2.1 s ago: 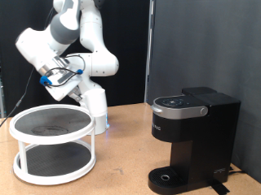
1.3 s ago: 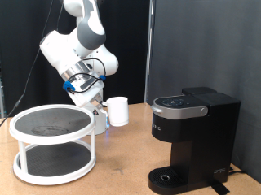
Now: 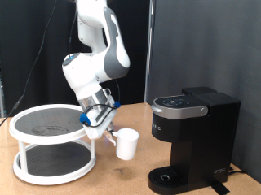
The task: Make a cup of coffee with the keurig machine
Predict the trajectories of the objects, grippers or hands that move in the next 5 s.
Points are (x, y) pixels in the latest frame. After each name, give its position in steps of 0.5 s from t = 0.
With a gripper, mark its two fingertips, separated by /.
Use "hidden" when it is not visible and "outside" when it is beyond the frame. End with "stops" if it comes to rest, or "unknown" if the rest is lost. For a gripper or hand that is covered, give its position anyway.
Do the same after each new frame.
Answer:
white mug: (126, 144) (138, 151) (152, 154) (160, 157) (162, 160) (163, 163) (165, 165) stops
gripper: (112, 135)/(112, 135) (122, 143)/(122, 143) (136, 146)/(136, 146) (145, 148)/(145, 148) (149, 152)/(149, 152) (151, 155)/(151, 155) (149, 150)/(148, 156) (137, 136)/(136, 148) (138, 128)/(140, 139) (143, 108)/(147, 117) (146, 87)/(151, 94)

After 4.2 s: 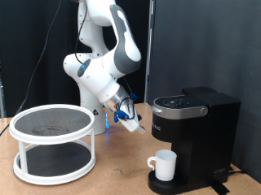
gripper: (140, 121)/(143, 131) (145, 99)/(149, 107) (147, 80)/(152, 86) (148, 64)/(153, 69) (149, 63)/(155, 65) (147, 62)/(155, 61) (152, 60)/(163, 61) (159, 59)/(172, 63) (164, 64)/(179, 71) (167, 73)/(178, 79) (170, 82)/(172, 83)

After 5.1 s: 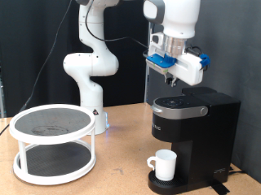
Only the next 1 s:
gripper: (170, 84)/(171, 85) (169, 94)/(169, 94) (169, 100)/(169, 100)

